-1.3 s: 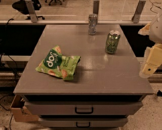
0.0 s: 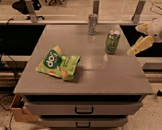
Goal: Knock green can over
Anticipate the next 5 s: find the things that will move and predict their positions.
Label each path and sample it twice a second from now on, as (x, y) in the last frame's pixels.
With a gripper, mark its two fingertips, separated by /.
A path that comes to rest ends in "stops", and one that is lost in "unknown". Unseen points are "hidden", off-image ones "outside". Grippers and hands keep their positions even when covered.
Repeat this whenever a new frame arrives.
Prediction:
green can: (113, 42) (113, 42) (113, 42) (113, 42) (113, 42) (112, 41) (113, 38) (111, 34) (107, 40) (103, 47) (103, 47)
robot gripper: (129, 53)/(136, 28) (124, 51)/(134, 30) (118, 51)/(130, 32) (113, 51)/(125, 34) (108, 51)/(120, 36) (107, 46)/(114, 37) (109, 43)/(114, 33) (109, 41)/(111, 30) (106, 47)/(105, 36) (104, 54)/(101, 44) (104, 54)/(101, 44)

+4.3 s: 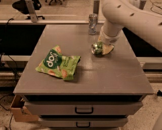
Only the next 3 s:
green can: (103, 47) (103, 47) (104, 48) (105, 50) (105, 50) (104, 49) (104, 48)
robot gripper: (104, 54)/(100, 44) (104, 54)/(101, 44) (105, 55)/(101, 43) (110, 61)/(98, 38) (114, 63)/(99, 35) (119, 62)/(105, 33) (128, 60)/(116, 27)

